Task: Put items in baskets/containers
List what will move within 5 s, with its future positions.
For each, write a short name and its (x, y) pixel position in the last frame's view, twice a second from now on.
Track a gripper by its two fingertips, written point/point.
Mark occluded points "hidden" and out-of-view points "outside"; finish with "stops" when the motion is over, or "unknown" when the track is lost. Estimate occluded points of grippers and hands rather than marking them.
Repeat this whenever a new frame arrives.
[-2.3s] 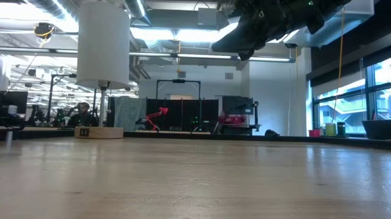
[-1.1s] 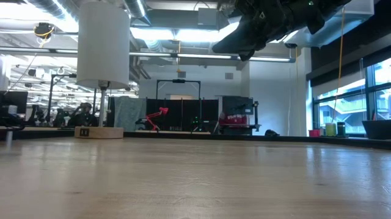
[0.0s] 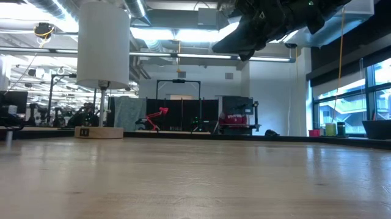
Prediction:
robot's left gripper: outside outside outside outside outside outside outside outside (7, 151)/(7, 153) (118, 81)/(119, 81) (156, 72)/(157, 72)
robot's right gripper: (214, 50)/(214, 50) (214, 50)/(214, 50) (213, 49)/(213, 49) (214, 49)/(214, 49) (214, 49)/(214, 49) (214, 50)/(214, 50) (215, 52)/(215, 52) (217, 55)/(217, 55) (217, 61)/(217, 61) (228, 65)/(226, 73) (225, 72)/(224, 82)

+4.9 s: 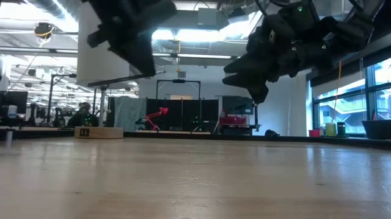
black pen: (126, 78) (146, 128) (183, 64) (192, 32) (189, 31) (185, 29) (185, 30) (184, 38) (209, 59) (242, 67) hidden
robot's left gripper: (150, 76)/(151, 76) (166, 116)/(167, 116) (192, 50)/(193, 49) (198, 17)/(198, 16) (199, 7)/(200, 6) (200, 12)/(200, 10) (200, 14)/(200, 13) (197, 22)/(197, 21) (194, 44)/(199, 37) (192, 51)/(200, 40) (195, 45)/(204, 34)
robot's right gripper: (225, 71)/(223, 81) (228, 68)/(226, 79) (224, 47)/(220, 58) (208, 15)/(204, 28) (195, 23)/(192, 33) (198, 12)/(194, 25) (194, 15)/(192, 24) (192, 25)/(192, 27) (196, 58)/(196, 59) (282, 49)/(282, 50) outside

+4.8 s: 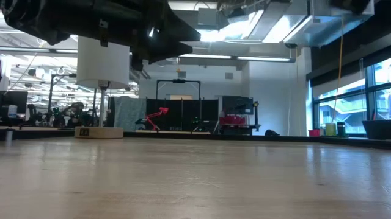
robot's left gripper: (193, 50)/(201, 38) (197, 45)/(205, 34) (202, 45)/(209, 32) (200, 46)/(207, 33) (165, 41)/(172, 32) (156, 25)/(160, 16) (122, 39)/(122, 30) (110, 39)/(108, 31) (109, 43)/(106, 36) (106, 59)/(104, 53) (101, 78)/(97, 73)
robot's right gripper: (328, 2)/(328, 3) outside outside outside (303, 31)/(300, 36) (262, 7)/(261, 8) (293, 26)/(292, 27) (325, 26)/(325, 26) (318, 40)/(318, 41) (317, 51)/(316, 52) (316, 55)/(316, 55)

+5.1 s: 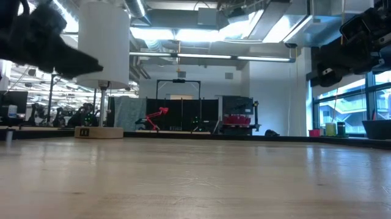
robot's left gripper: (103, 71)/(98, 65) (104, 56)/(99, 51) (107, 60)/(102, 55) stops

